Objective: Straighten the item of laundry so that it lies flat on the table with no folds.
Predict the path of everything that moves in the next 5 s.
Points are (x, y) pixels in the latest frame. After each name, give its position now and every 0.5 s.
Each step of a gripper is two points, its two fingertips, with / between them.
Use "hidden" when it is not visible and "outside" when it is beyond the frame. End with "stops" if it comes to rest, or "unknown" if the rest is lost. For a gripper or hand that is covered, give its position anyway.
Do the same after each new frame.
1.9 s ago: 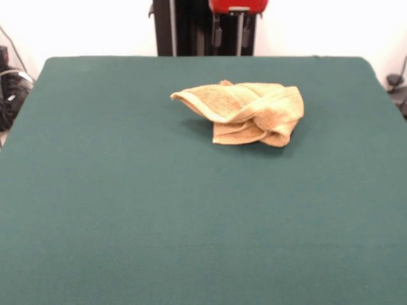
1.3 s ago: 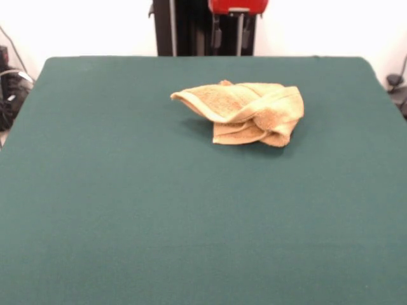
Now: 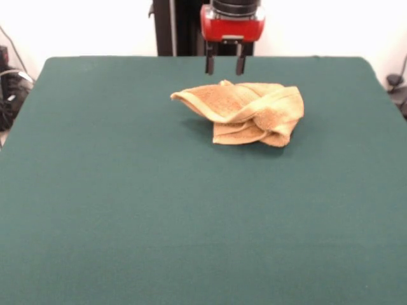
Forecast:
red robot gripper with black fingers: (209, 74)/(240, 74) (207, 79)/(237, 79) (209, 79)/(240, 79) (216, 75)/(247, 73) (224, 71)/(255, 68) (228, 71)/(260, 66) (227, 71)/(259, 65) (218, 66)/(250, 60) (215, 67)/(247, 61) (212, 73)/(244, 67) (215, 76)/(246, 69)

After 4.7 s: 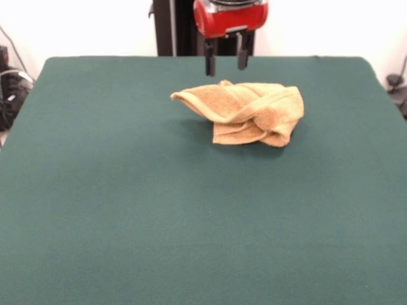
red robot gripper with black fingers: (211, 76)/(242, 69) (217, 77)/(249, 69) (223, 74)/(255, 66) (232, 74)/(263, 65) (237, 76)/(268, 66) (237, 80)/(267, 70) (237, 79)/(265, 69) (234, 78)/(262, 67) (232, 77)/(261, 66) (231, 81)/(260, 71) (232, 90)/(261, 78)

